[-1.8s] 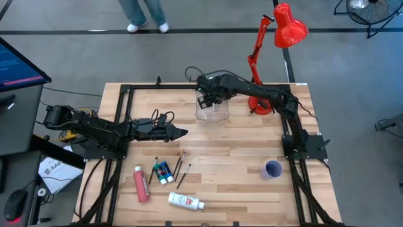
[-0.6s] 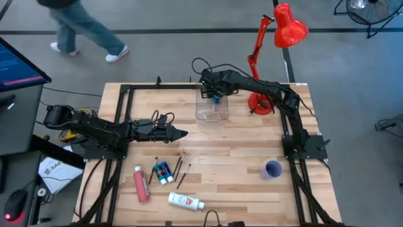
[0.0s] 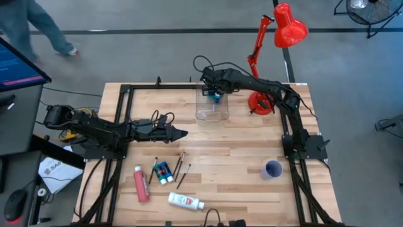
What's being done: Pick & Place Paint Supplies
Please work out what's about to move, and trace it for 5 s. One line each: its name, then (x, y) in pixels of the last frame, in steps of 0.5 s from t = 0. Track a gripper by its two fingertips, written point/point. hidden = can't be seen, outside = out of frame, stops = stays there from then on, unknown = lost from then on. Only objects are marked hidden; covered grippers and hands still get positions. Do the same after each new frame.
robot's left gripper: (187, 135)/(188, 133) (187, 135)/(188, 133) (187, 134)/(188, 132) (187, 134)/(188, 132) (187, 135)/(188, 133) (187, 135)/(188, 133) (187, 135)/(188, 133) (187, 135)/(188, 133) (187, 135)/(188, 133) (187, 139)/(188, 138) (187, 142)/(188, 141)
robot's right gripper: (214, 90)/(223, 90) (212, 93)/(221, 92) (212, 95)/(221, 94) (214, 94)/(221, 93) (217, 93)/(221, 92) (220, 92)/(224, 92) (218, 93)/(226, 92) (220, 94)/(229, 93) (217, 93)/(227, 92) (210, 90)/(219, 86) (209, 105)/(218, 99)

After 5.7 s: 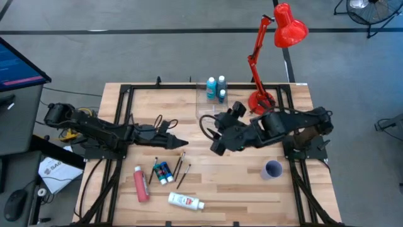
red paint bottle: (141, 185) (141, 185) (141, 185) (141, 185) (141, 185) (141, 185) (141, 185) (141, 185) (141, 185) (142, 185) (150, 175)
robot's left gripper: (186, 143)/(188, 143) (181, 138)/(186, 140) (160, 166)/(167, 166) (135, 178)/(143, 177) (133, 176)/(143, 173) (135, 178)/(146, 175) (133, 183)/(145, 180) (136, 187)/(148, 185) (136, 186)/(148, 184) (138, 186)/(146, 185) (148, 177)/(155, 175)
robot's right gripper: (207, 128)/(214, 117) (223, 146)/(227, 135) (230, 153)/(231, 142) (231, 154)/(232, 143) (232, 153)/(234, 143) (232, 153)/(234, 143) (232, 153)/(234, 143) (232, 153)/(233, 142) (232, 152)/(233, 141) (232, 152)/(233, 141) (230, 149)/(231, 141)

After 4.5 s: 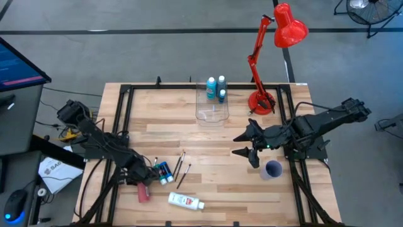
red paint bottle: (142, 185) (150, 175) (162, 154) (171, 138) (178, 131) (179, 133) (179, 134) stops
robot's left gripper: (138, 186)/(146, 185) (148, 177)/(155, 175) (161, 152)/(166, 152) (175, 130)/(178, 134) (179, 129)/(181, 135) (181, 129)/(182, 136) stops
robot's right gripper: (232, 152)/(233, 141) (230, 149)/(231, 141) (223, 133)/(225, 129) (215, 109)/(217, 108) (194, 121)/(196, 114) (182, 130)/(182, 122) (179, 129)/(181, 121) (178, 132)/(180, 124) (180, 131)/(182, 123) (175, 132)/(178, 124) (171, 132)/(174, 124)

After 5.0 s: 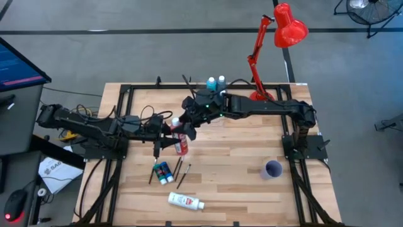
red paint bottle: (179, 137) (179, 137) (180, 135) (184, 126) (187, 117) (192, 105) (198, 89) (202, 87) stops
robot's left gripper: (182, 132)/(182, 139) (182, 133)/(182, 139) (182, 133)/(182, 139) (182, 132)/(182, 139) (179, 128)/(180, 135) (174, 115)/(176, 119) (174, 114)/(176, 117) (177, 127)/(177, 132) (177, 131)/(177, 137) stops
robot's right gripper: (171, 132)/(174, 124) (172, 132)/(175, 125) (174, 134)/(176, 126) (174, 133)/(176, 127) (176, 127)/(179, 121) (191, 93)/(197, 87) (196, 77)/(204, 74) (198, 77)/(207, 76) (202, 76)/(211, 77) (202, 75)/(211, 76) (198, 82)/(205, 82)

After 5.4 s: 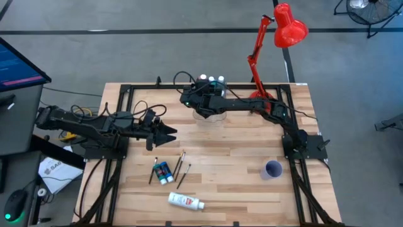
robot's left gripper: (177, 131)/(177, 137) (177, 131)/(177, 137) (177, 132)/(177, 138) (177, 132)/(177, 138) (177, 132)/(177, 138) (177, 132)/(177, 138) (177, 132)/(177, 138) (177, 132)/(177, 138) (177, 133)/(176, 139) (176, 143)/(172, 149) (172, 153)/(166, 159)
robot's right gripper: (200, 78)/(207, 78) (199, 82)/(207, 82) (200, 81)/(207, 81) (199, 82)/(207, 82) (198, 83)/(207, 83) (198, 83)/(208, 83) (195, 84)/(209, 84) (192, 85)/(207, 85) (188, 88)/(204, 86) (186, 95)/(201, 88) (181, 118)/(196, 109)

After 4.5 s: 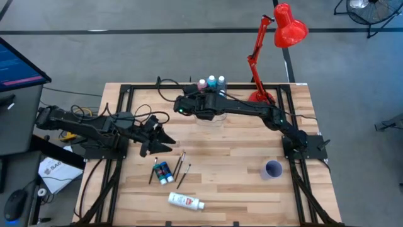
robot's left gripper: (176, 143)/(172, 149) (172, 153)/(166, 159) (175, 147)/(170, 152) (183, 162)/(184, 169) (186, 175)/(187, 183) (187, 171)/(187, 178) (188, 170)/(191, 175) (186, 167)/(189, 172) (186, 167)/(190, 172) (186, 168)/(189, 173) (187, 172)/(188, 172)
robot's right gripper: (186, 95)/(201, 88) (181, 118)/(196, 109) (187, 147)/(198, 131) (202, 181)/(208, 160) (195, 201)/(203, 179) (197, 226)/(201, 205) (235, 215)/(230, 192) (240, 209)/(234, 187) (239, 201)/(235, 179) (237, 197)/(233, 176) (237, 197)/(233, 175)

